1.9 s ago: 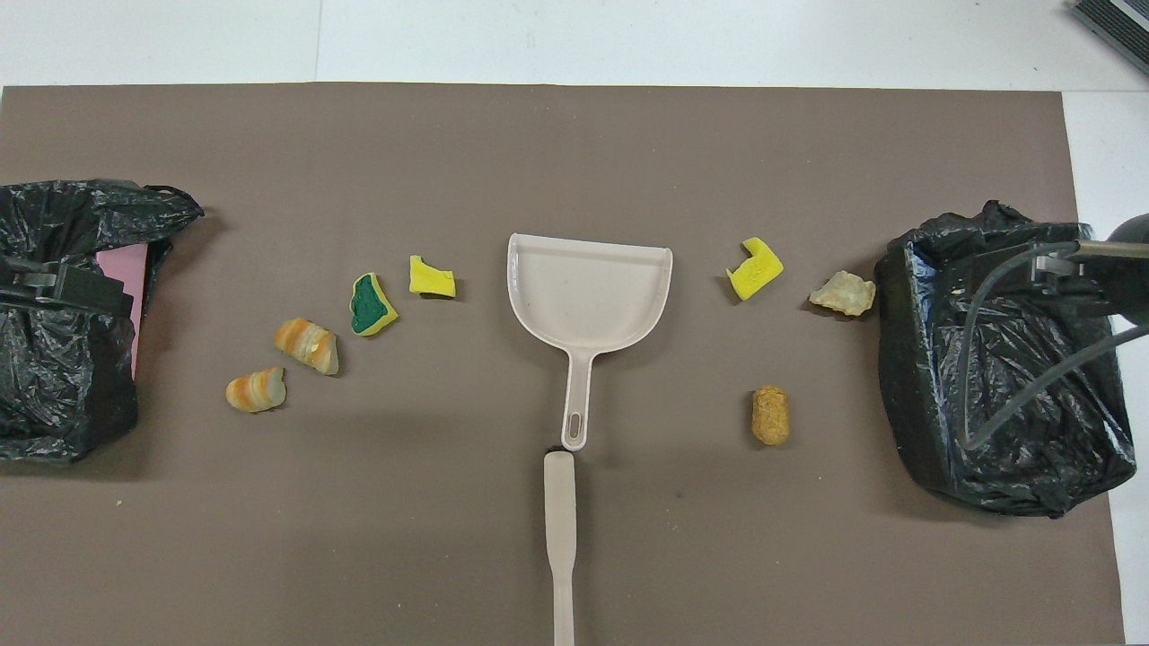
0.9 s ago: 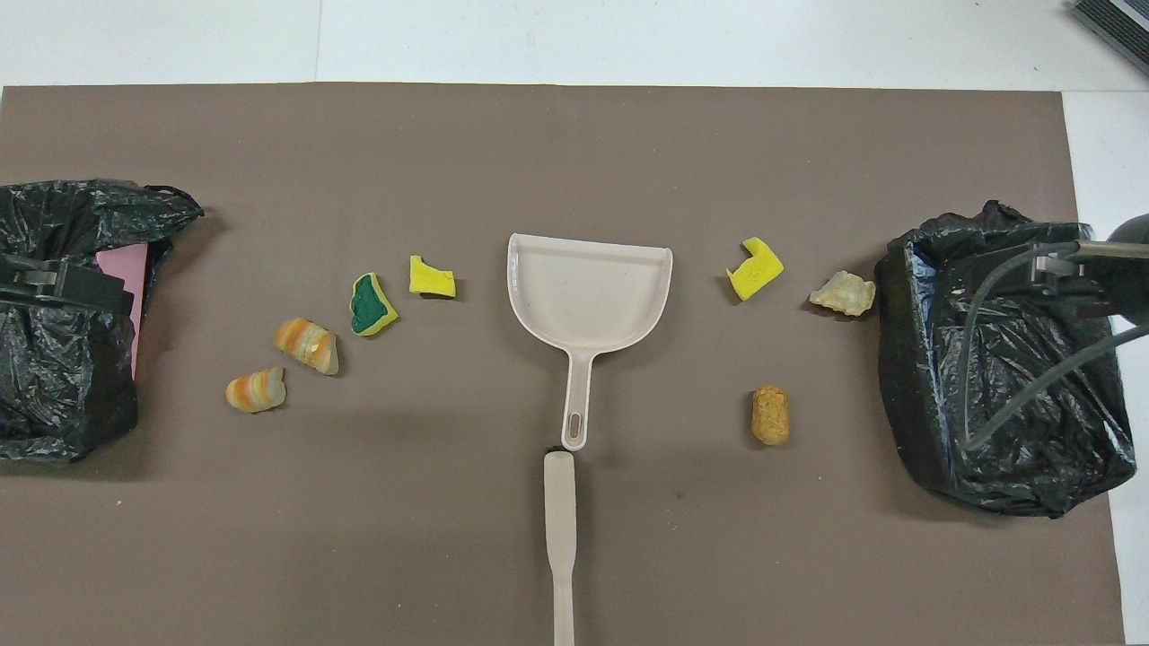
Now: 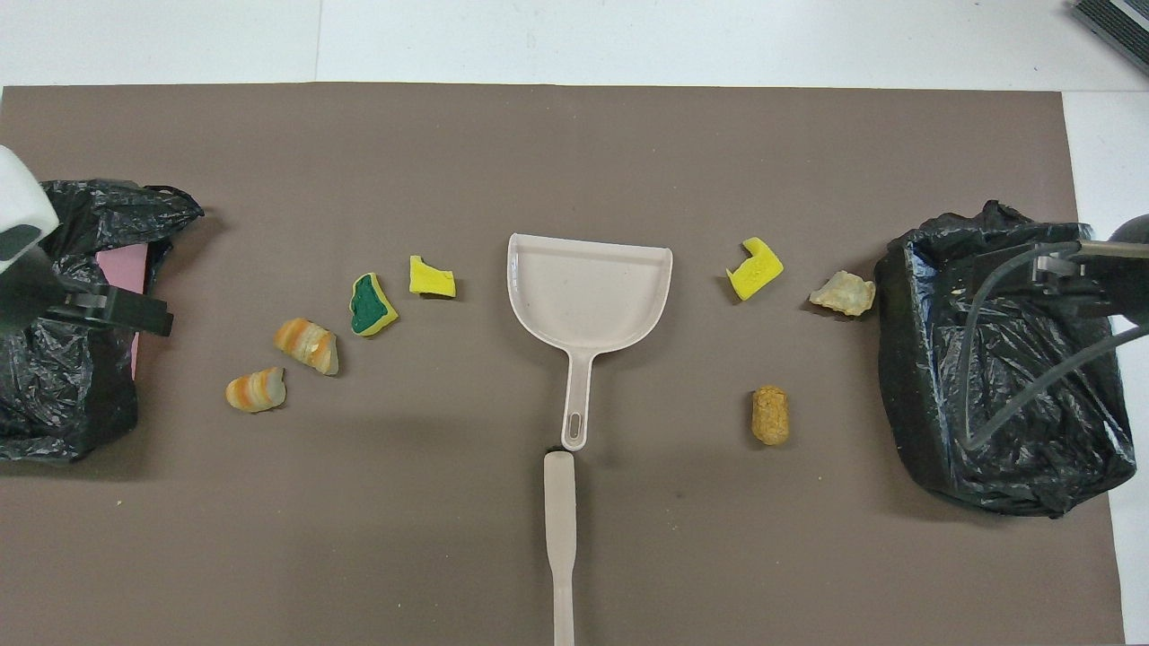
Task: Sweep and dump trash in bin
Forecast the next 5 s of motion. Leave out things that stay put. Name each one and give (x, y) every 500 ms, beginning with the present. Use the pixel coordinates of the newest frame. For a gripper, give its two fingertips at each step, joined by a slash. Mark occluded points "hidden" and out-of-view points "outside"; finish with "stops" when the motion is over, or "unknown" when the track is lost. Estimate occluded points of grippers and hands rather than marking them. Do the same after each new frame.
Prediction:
beige dustpan: (589, 319) (589, 319) (589, 319) (589, 319) (589, 319) (589, 319) (588, 319) (586, 319) (608, 300) (629, 291) (636, 296)
beige hand brush: (560, 553) (560, 553) (560, 553) (560, 553) (560, 553) (560, 553) (556, 550) (539, 540) (534, 537) (543, 545) (539, 549)
robot's left gripper: (165, 323)/(73, 312) (297, 384)/(214, 366) (426, 438)/(348, 423) (527, 513)/(455, 502) (605, 594)/(535, 581) (598, 614)/(530, 603) (581, 606)/(546, 603) (552, 584)/(534, 584) (542, 580)/(535, 580) stops
robot's right gripper: (1083, 303)/(976, 289) (1071, 288)/(967, 273) (909, 281)/(822, 266) (748, 301)/(675, 288) (666, 333)/(597, 321) (615, 362)/(551, 352) (611, 377)/(549, 368) (590, 374)/(569, 371) (613, 356)/(591, 356) (680, 330)/(661, 342) (694, 324)/(680, 341)

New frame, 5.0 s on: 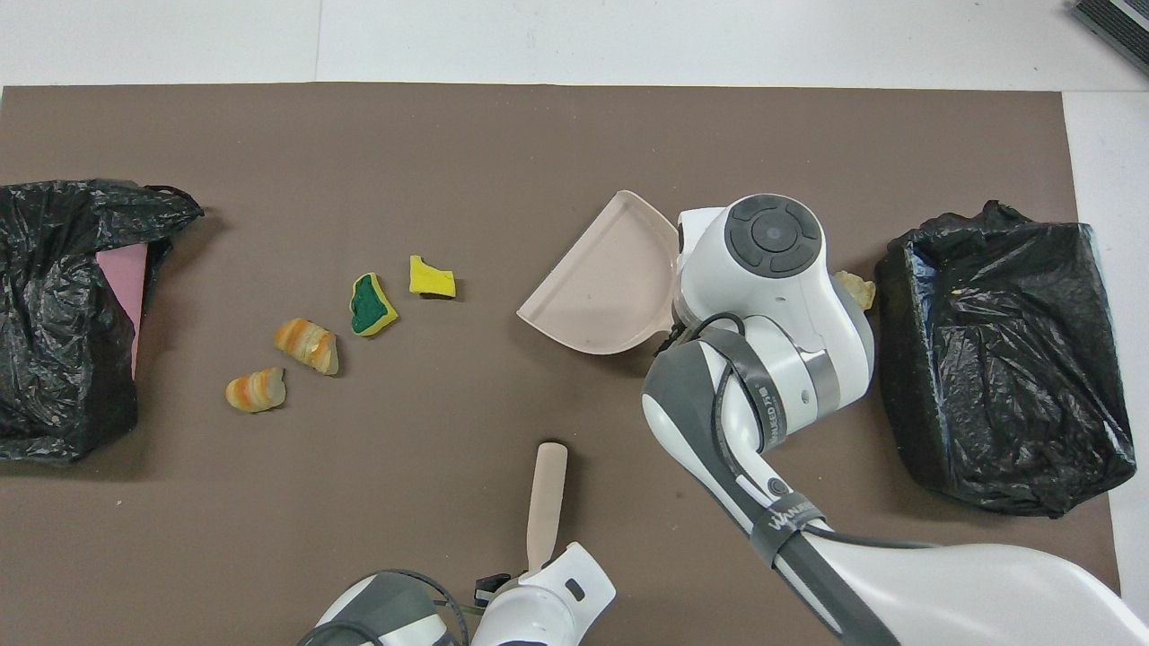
beige dustpan: (636, 296) (646, 296) (646, 307) (637, 330) (627, 348) stops
beige hand brush: (540, 551) (521, 524) (407, 474) (262, 458) (245, 444) (282, 411) (358, 390) (449, 396) (510, 400) (465, 330) (414, 260)
small striped croissant: (255, 389) (255, 389) (255, 389) (255, 389) (262, 387) (306, 363) (396, 341) (483, 338) (551, 347) (573, 350) (573, 349)
larger striped croissant: (307, 345) (307, 345) (307, 345) (307, 345) (307, 345) (337, 330) (415, 299) (475, 273) (500, 272) stops
green and yellow sponge piece: (372, 305) (372, 305) (372, 305) (372, 305) (372, 305) (378, 298) (417, 264) (441, 250) stops
small yellow sponge piece: (431, 278) (431, 278) (431, 278) (431, 278) (431, 278) (431, 278) (467, 259) (498, 223) (503, 214) stops
robot's left gripper: (548, 578)/(528, 576) (532, 553)/(513, 553) (431, 494)/(411, 500) (297, 462)/(280, 475) (252, 473)/(234, 486) (307, 426)/(289, 434) (369, 405)/(351, 407) (461, 415)/(444, 416) (555, 442)/(537, 441) (473, 352)/(455, 351) (404, 270)/(387, 265)
robot's right gripper: (693, 324)/(679, 341) (711, 316)/(701, 335) (712, 315)/(705, 335) (702, 317)/(701, 338) (682, 330)/(685, 352) stops

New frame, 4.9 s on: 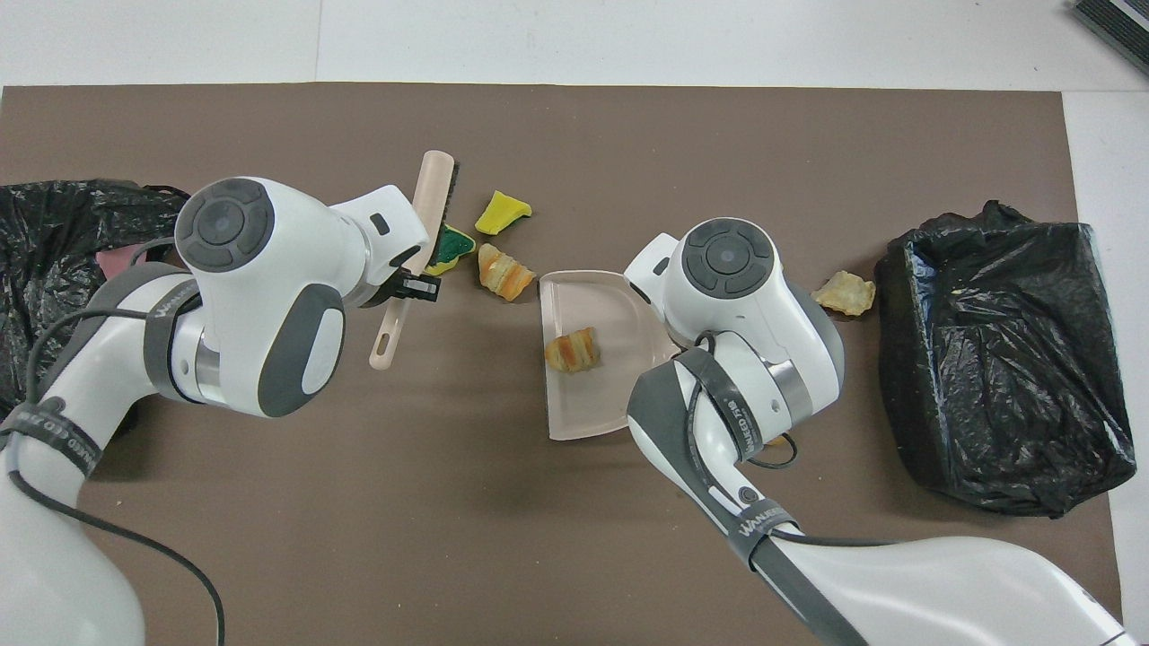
beige dustpan: (628, 350) (631, 347) (632, 346) (632, 346) (632, 346) (635, 345) (639, 346) (642, 347) (644, 348) (646, 347) (658, 335)
beige hand brush: (413, 258) (418, 267) (456, 308) (509, 351) (523, 352) (484, 379) (467, 420) (525, 432) (589, 439) (554, 455) (509, 440)
small striped croissant: (573, 350) (574, 344) (574, 341) (593, 352) (609, 361) (612, 361) (615, 361) (628, 353) (641, 345) (642, 344) (656, 332)
larger striped croissant: (506, 273) (512, 280) (522, 314) (550, 353) (566, 366) (568, 366) (572, 366) (597, 373) (624, 380) (624, 379) (634, 367)
green and yellow sponge piece: (443, 249) (452, 271) (476, 324) (513, 374) (527, 384) (517, 381) (515, 380) (559, 382) (607, 385) (593, 394) (602, 381)
small yellow sponge piece: (503, 214) (506, 219) (531, 249) (564, 273) (571, 273) (569, 299) (572, 307) (575, 308) (578, 309) (579, 307) (593, 293)
robot's left gripper: (416, 283)/(398, 279) (410, 274)/(395, 266) (439, 325)/(426, 314) (510, 383)/(495, 374) (528, 379)/(510, 374) (497, 394)/(478, 395) (472, 444)/(454, 448) (562, 456)/(544, 459) (607, 458)/(588, 460) (572, 478)/(554, 480) (514, 453)/(496, 457)

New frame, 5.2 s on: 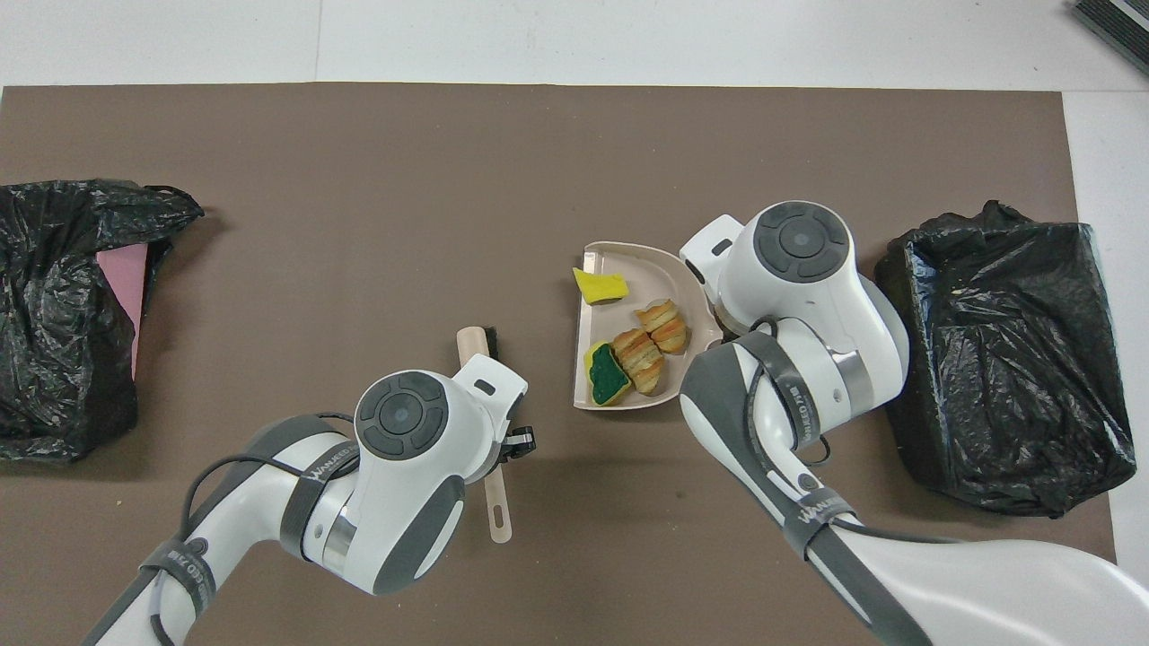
beige dustpan: (664, 328) (800, 315) (988, 334) (1097, 365) (1123, 364) (1098, 368) (1081, 372) (1111, 351) (1143, 322) (1057, 250) (878, 208)
beige hand brush: (486, 432) (520, 480) (556, 541) stops
small striped croissant: (663, 327) (798, 312) (983, 333) (1102, 357) (1129, 350) (1067, 357) (988, 374) (993, 375) (993, 375) hidden (993, 375)
larger striped croissant: (639, 361) (775, 352) (960, 378) (1080, 405) (1109, 404) (1045, 408) (981, 422) stops
green and yellow sponge piece: (607, 375) (737, 365) (918, 391) (1035, 425) (1064, 424) (1015, 432) (971, 446) stops
small yellow sponge piece: (600, 285) (734, 268) (920, 285) (1034, 320) (1057, 326) (1014, 324) (961, 318) (962, 298) (962, 298) hidden hidden
robot's left gripper: (502, 451)/(484, 455) (548, 508)/(530, 513) (575, 571)/(557, 576) (568, 502)/(506, 523) (502, 399)/(436, 417) (410, 322)/(338, 332) (276, 294)/(197, 299) (158, 270)/(69, 276) (141, 273)/(48, 270) (132, 311)/(35, 304) (133, 318)/(37, 311)
robot's right gripper: (730, 321)/(729, 343) (868, 297)/(867, 321) (1087, 327)/(1088, 355) outside outside outside outside outside outside outside (982, 225)/(965, 250)

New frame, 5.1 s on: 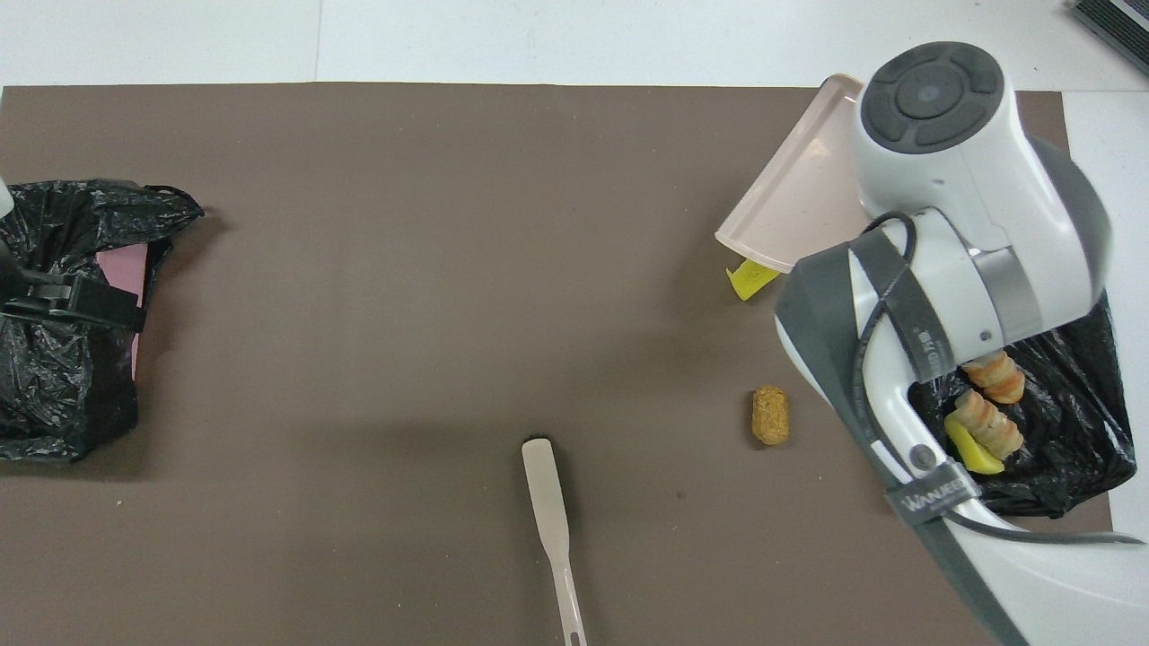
beige dustpan: (838, 201) (700, 221) (614, 257) (561, 271) (540, 282) stops
robot's left gripper: (133, 318)/(36, 311) (133, 318)/(36, 311) (135, 319)/(38, 312) (138, 321)/(43, 313) (138, 323)/(42, 315) (141, 323)/(44, 315) (157, 324)/(62, 314) (287, 317)/(203, 295) (416, 318)/(344, 293) (523, 325)/(453, 312) (567, 341)/(502, 335)
robot's right gripper: (932, 230)/(913, 252) (757, 276)/(732, 285) (631, 297)/(607, 298) (568, 313)/(546, 312) (550, 324)/(527, 323) (565, 319)/(523, 316) (612, 393)/(563, 396) (647, 512)/(568, 527) (638, 554)/(565, 571) (609, 591)/(541, 612) (597, 600)/(551, 615)

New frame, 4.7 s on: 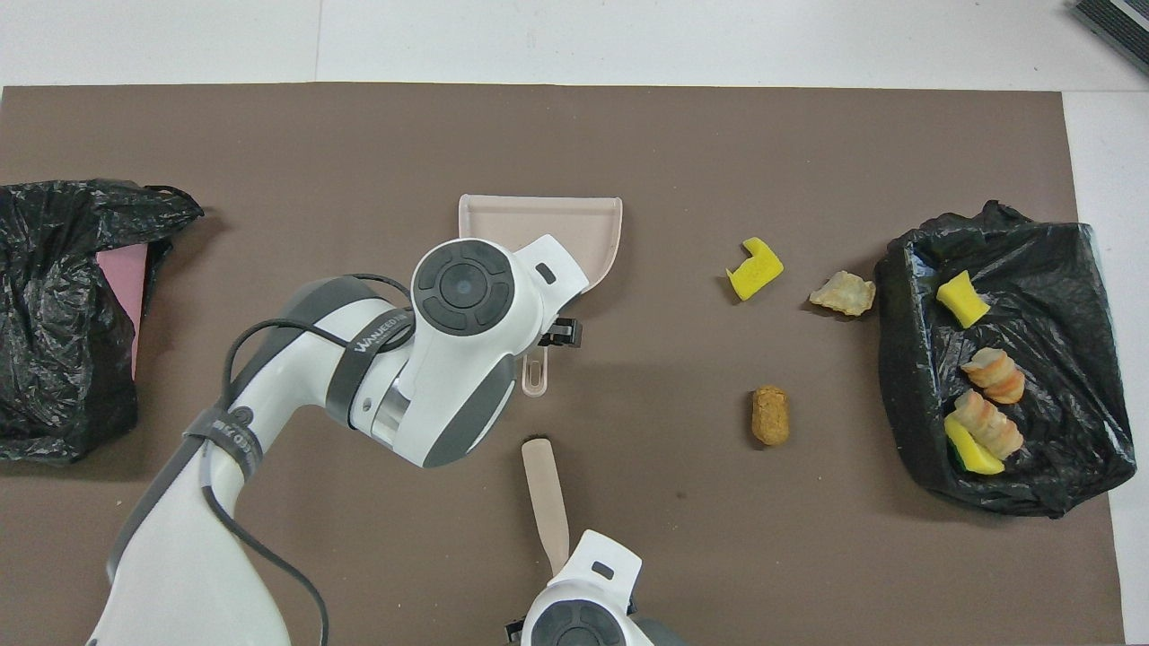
beige dustpan: (540, 282) (540, 282) (539, 273) (491, 232) (432, 254) (426, 321) (457, 359) (482, 384) (491, 384) (496, 381) (508, 377)
beige hand brush: (555, 542) (553, 545) (571, 545) (691, 477) (814, 381) (857, 346) (867, 341) (833, 343) (738, 358) (636, 423) (653, 443)
notched yellow sponge piece: (754, 269) (754, 269) (754, 269) (754, 269) (754, 269) (754, 269) (754, 269) (737, 273) (677, 288) (565, 379) (520, 404)
pale crumpled scrap: (842, 294) (842, 294) (842, 294) (842, 294) (842, 294) (842, 294) hidden hidden (715, 315) (600, 389) (548, 421)
robot's left gripper: (557, 334)/(488, 327) (556, 338)/(509, 334) (540, 328)/(518, 326) (487, 295)/(463, 292) (376, 327)/(355, 313) (347, 370)/(334, 349) (397, 408)/(390, 386) (402, 410)/(398, 387) (414, 412)/(409, 389) (426, 411)/(420, 389) (439, 411)/(432, 390)
robot's right gripper: (605, 598)/(541, 619) (585, 605)/(566, 611) (597, 613)/(577, 617) (706, 554)/(684, 554) (828, 442)/(806, 442) (880, 399)/(859, 401) (898, 386)/(877, 388) (862, 390)/(842, 392) (761, 402)/(742, 407) (674, 457)/(657, 465) (676, 505)/(657, 514)

